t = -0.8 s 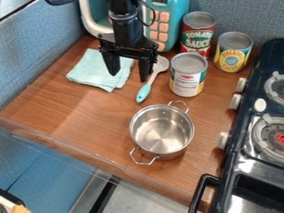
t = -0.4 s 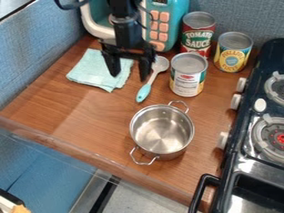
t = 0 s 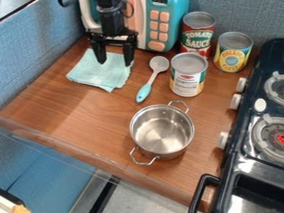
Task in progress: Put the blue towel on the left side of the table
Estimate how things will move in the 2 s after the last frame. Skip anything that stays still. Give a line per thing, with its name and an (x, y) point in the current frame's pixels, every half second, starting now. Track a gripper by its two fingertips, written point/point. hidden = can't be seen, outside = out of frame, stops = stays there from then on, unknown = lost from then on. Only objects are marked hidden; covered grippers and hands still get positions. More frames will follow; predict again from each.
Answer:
light blue towel: (101, 69) (96, 75) (92, 81) (79, 91) (59, 105)
black robot gripper: (102, 63)/(128, 66) (93, 69)/(117, 72) (84, 75)/(107, 78) (68, 85)/(91, 89) (48, 98)/(72, 103)

